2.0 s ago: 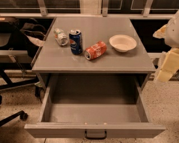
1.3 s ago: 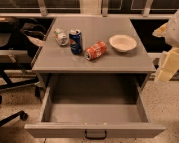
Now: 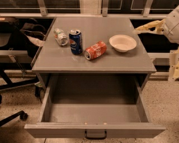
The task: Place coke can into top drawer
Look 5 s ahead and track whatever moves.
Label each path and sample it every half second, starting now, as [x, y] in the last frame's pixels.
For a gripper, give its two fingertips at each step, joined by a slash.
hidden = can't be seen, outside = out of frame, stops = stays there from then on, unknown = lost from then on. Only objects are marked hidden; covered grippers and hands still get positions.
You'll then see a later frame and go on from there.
robot gripper: [134, 32]/[171, 81] [131, 31]/[170, 80] [131, 26]/[166, 72] [130, 19]/[161, 63] [126, 15]/[154, 55] [117, 11]/[143, 49] [100, 9]/[123, 44] [98, 10]/[119, 44] [95, 14]/[115, 46] [91, 18]/[112, 48] [88, 21]/[109, 49]

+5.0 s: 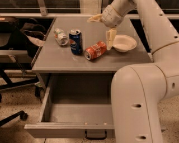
red coke can: [96, 51] [96, 51] [96, 51] [95, 50] [93, 50] [91, 49] [88, 48] [89, 47] [92, 46] [96, 46] [100, 44]
blue pepsi can: [76, 42] [76, 42] [76, 42] [76, 42] [75, 42] [74, 42] [74, 41] stops
robot gripper: [88, 21]/[109, 49] [86, 23]/[107, 51] [87, 28]/[105, 53] [87, 32]/[102, 54] [87, 35]/[100, 53] [88, 37]/[98, 51] [89, 39]/[96, 50] [89, 38]/[96, 48] [93, 36]/[100, 47] [97, 36]/[104, 48] [102, 32]/[109, 47]

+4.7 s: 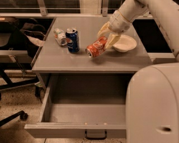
red coke can: [97, 47] [102, 42] [103, 44] [103, 47] [104, 52] [106, 60] [108, 68] [108, 72] [108, 77] [108, 84] [106, 90]
robot gripper: [98, 36]/[105, 49] [104, 30]/[111, 46] [105, 32]/[113, 49] [106, 33]/[114, 51] [108, 39]/[114, 57] [110, 47]/[114, 66] [112, 55]/[115, 74] [113, 60]/[116, 79] [114, 64]/[115, 84] [113, 71]/[114, 90] [112, 79]/[112, 97]

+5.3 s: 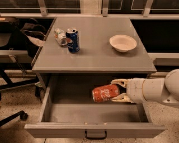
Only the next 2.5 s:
red coke can: [106, 93] [106, 97] [105, 101] [105, 104] stops
robot gripper: [111, 82]/[112, 100] [111, 87]/[111, 104] [110, 91]/[111, 108] [110, 94]/[110, 110] stops

